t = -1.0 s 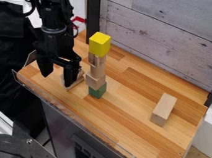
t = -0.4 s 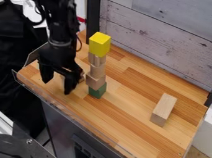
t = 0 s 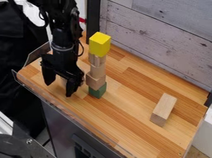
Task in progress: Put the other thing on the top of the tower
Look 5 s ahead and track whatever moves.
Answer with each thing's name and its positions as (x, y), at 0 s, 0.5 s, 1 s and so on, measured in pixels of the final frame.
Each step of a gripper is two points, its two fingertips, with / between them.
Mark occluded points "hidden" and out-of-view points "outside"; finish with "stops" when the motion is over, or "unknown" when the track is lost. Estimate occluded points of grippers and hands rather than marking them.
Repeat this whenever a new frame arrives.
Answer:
wooden block with rounded top: (72, 77) (72, 77) (73, 77) (69, 70) (57, 44) (63, 17) (82, 2) (98, 18) (103, 26) (99, 28) (97, 29)
black robot gripper: (50, 82)/(71, 94) (54, 82)/(73, 93) (58, 81)/(74, 90) (55, 76)/(70, 83) (42, 51)/(58, 57) (47, 20)/(65, 26) (62, 5)/(82, 12) (77, 23)/(98, 32) (84, 33)/(104, 41) (80, 34)/(101, 42) (77, 33)/(102, 42)

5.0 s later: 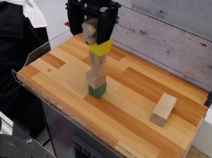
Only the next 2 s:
black robot gripper: (77, 33)/(102, 42) (78, 22)/(105, 31) outside outside (31, 4)/(57, 13)

